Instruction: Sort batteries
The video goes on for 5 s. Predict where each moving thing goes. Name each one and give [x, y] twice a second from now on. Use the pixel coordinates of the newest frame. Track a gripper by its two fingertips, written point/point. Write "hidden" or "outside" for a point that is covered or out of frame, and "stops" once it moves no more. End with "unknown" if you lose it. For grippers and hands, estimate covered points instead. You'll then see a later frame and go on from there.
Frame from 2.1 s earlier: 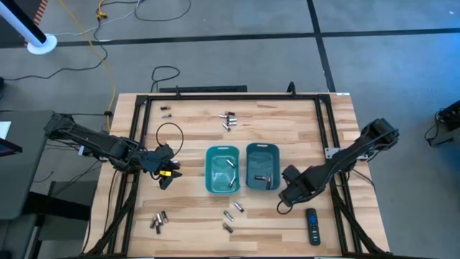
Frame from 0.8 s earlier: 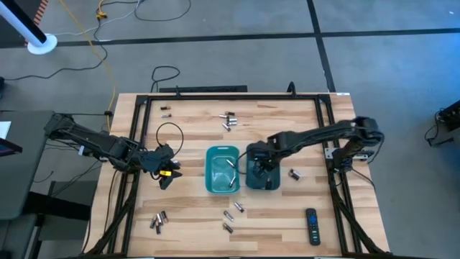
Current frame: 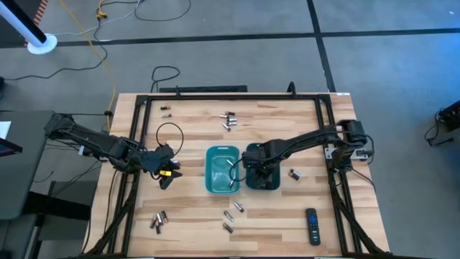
robot's left gripper: [180, 169]/[182, 175] [180, 169]/[182, 175] [180, 169]/[182, 175] [180, 169]/[182, 175] [181, 163]/[184, 169] [182, 145]/[186, 149] [178, 117]/[183, 121] [179, 112]/[183, 117] [170, 107]/[173, 113] [166, 112]/[168, 118] [165, 118]/[167, 122]
robot's right gripper: [262, 176]/[265, 172] [260, 175]/[263, 171] [268, 163]/[272, 160] [286, 172]/[290, 169] [292, 184]/[294, 181] [290, 177]/[292, 174] [288, 173]/[290, 171] [286, 168]/[289, 166] [285, 165]/[288, 163] stops

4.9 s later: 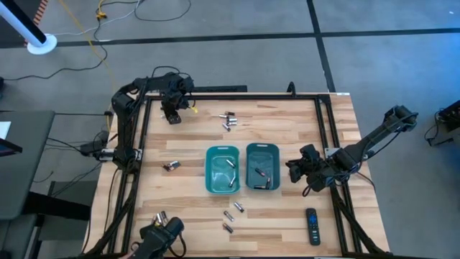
robot's left gripper: [165, 117]/[167, 122] [166, 120]/[167, 121] [175, 116]/[175, 117] [189, 120]/[190, 121] [210, 140]/[211, 142] [222, 158]/[223, 160] [222, 168]/[223, 170] [224, 168]/[225, 170] [223, 167]/[226, 171] [223, 167]/[225, 171] [227, 163]/[229, 168]

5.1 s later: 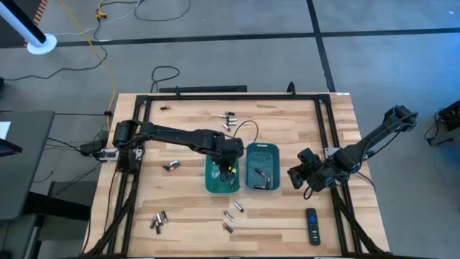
robot's left gripper: [230, 162]/[231, 167] [232, 149]/[233, 154] [220, 127]/[221, 132] [203, 116]/[205, 120] [184, 110]/[186, 114] [185, 106]/[187, 110] [191, 106]/[193, 111] [206, 97]/[209, 104] [224, 99]/[226, 106] [232, 102]/[233, 109] [233, 102]/[235, 108]

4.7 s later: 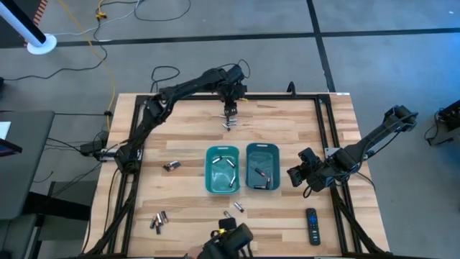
robot's left gripper: [233, 102]/[234, 108] [232, 103]/[235, 109] [228, 108]/[231, 113] [228, 108]/[231, 114] [229, 111]/[233, 115] [226, 112]/[229, 115] [226, 114]/[227, 116] [227, 115]/[227, 116] [227, 114]/[228, 115] [229, 116]/[230, 117] [232, 115]/[233, 116]

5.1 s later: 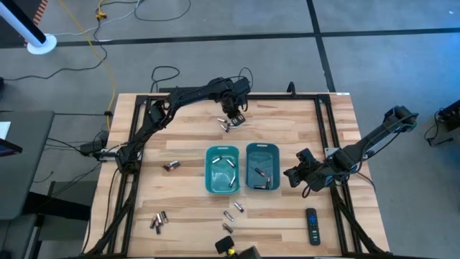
robot's left gripper: [233, 115]/[234, 116] [241, 119]/[241, 120] [250, 144]/[250, 146] [256, 160]/[256, 162] [255, 167]/[256, 170] [254, 166]/[257, 173] [254, 167]/[256, 175] [239, 169]/[241, 178] [210, 175]/[212, 183] [201, 175]/[204, 183] [200, 177]/[202, 186]
robot's right gripper: [283, 173]/[286, 171] [283, 173]/[286, 171] [283, 173]/[286, 171] [283, 173]/[286, 171] [283, 173]/[286, 171] [283, 173]/[286, 171] [283, 173]/[286, 171] [282, 168]/[284, 166] [275, 163]/[277, 159] [296, 156]/[299, 153] [302, 165]/[306, 162]

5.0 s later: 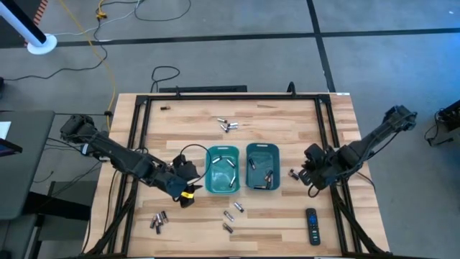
robot's left gripper: [200, 177]/[202, 186] [201, 176]/[203, 186] [202, 177]/[203, 186] [202, 177]/[203, 186] [201, 177]/[203, 187] [201, 178]/[203, 187] [201, 178]/[203, 187] [201, 178]/[203, 187] [201, 178]/[202, 188] [199, 183]/[198, 192] [188, 180]/[188, 189]
robot's right gripper: [302, 165]/[306, 162] [300, 168]/[306, 162] [295, 172]/[300, 165] [295, 171]/[300, 164] [295, 172]/[300, 165] [295, 172]/[299, 167] [295, 172]/[299, 168] [297, 173]/[300, 168] [300, 172]/[300, 171] [302, 169]/[302, 168] [277, 164]/[277, 163]

